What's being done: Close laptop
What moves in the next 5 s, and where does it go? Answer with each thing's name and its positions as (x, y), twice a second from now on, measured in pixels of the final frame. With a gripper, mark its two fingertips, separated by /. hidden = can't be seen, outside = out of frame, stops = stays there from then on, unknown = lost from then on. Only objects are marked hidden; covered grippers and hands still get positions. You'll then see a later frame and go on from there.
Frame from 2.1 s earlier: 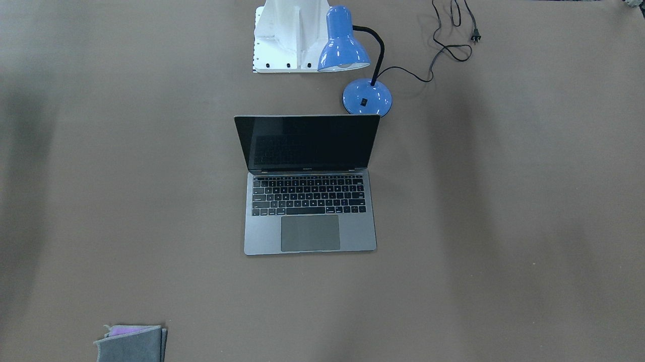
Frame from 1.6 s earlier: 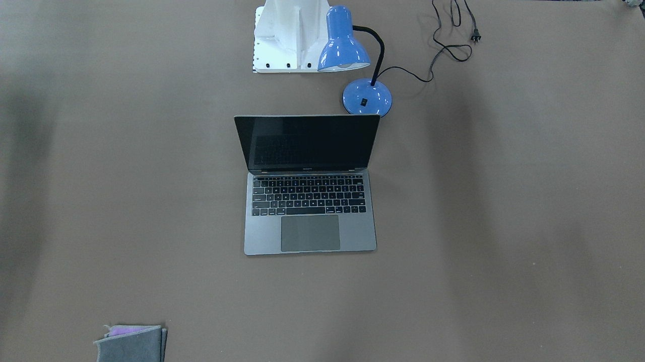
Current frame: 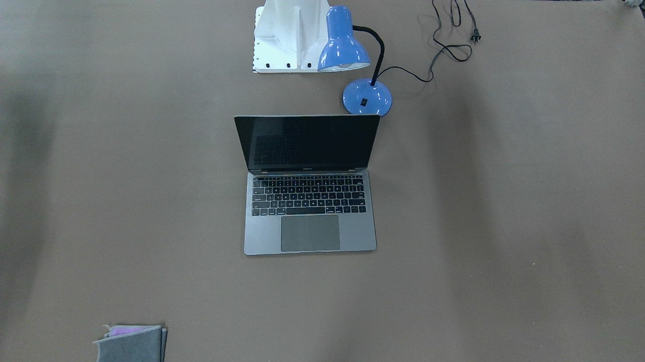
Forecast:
silver laptop: (308, 185) (308, 185) (308, 185) (308, 185) (308, 185) (308, 185) (308, 185) (308, 185) (308, 187) (309, 193) (309, 198)
robot's left gripper: outside outside outside/(614, 156) (547, 162)/(512, 159) (465, 147)/(432, 141) (428, 126)/(406, 120) (401, 101)/(401, 101) (379, 96)/(379, 96) (363, 101)/(363, 101) (349, 106)/(349, 106) (340, 125)/(340, 125)
robot's right gripper: outside outside (18, 196)/outside (100, 187)/(63, 198) (169, 156)/(139, 167) (186, 125)/(180, 127) (192, 103)/(192, 103) (214, 95)/(214, 95) (236, 92)/(236, 92) (253, 107)/(253, 107) (260, 134)/(260, 134)

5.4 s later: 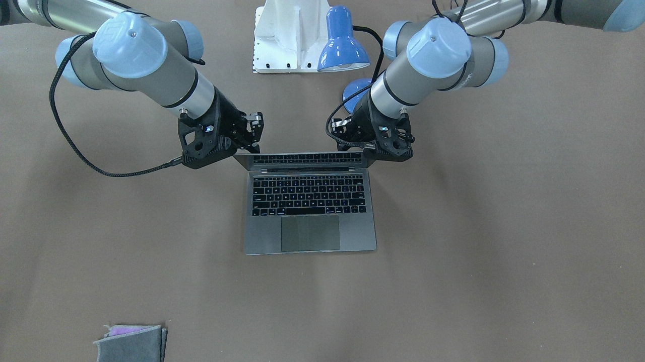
robot's left gripper: (339, 152)/(339, 152) (347, 194)/(347, 194) (350, 211)/(350, 211) (349, 219)/(349, 219) (348, 223)/(348, 223) (349, 223)/(349, 223) (347, 223)/(345, 223) (411, 214)/(378, 220) (518, 195)/(484, 198) (635, 165)/(596, 165) outside/(644, 147)
robot's right gripper: (259, 153)/(259, 153) (273, 189)/(273, 189) (283, 227)/(283, 227) (285, 228)/(285, 228) (286, 228)/(286, 228) (285, 231)/(285, 231) (273, 238)/(272, 238) (211, 222)/(188, 223) (103, 229)/(61, 223) outside outside

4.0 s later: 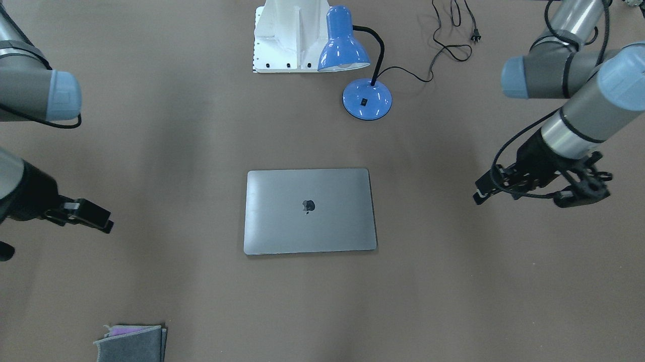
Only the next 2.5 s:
robot's left gripper: (508, 197)/(475, 201) (626, 167)/(587, 168) outside/(642, 149) outside stops
robot's right gripper: (114, 228)/(72, 222) outside outside outside outside outside

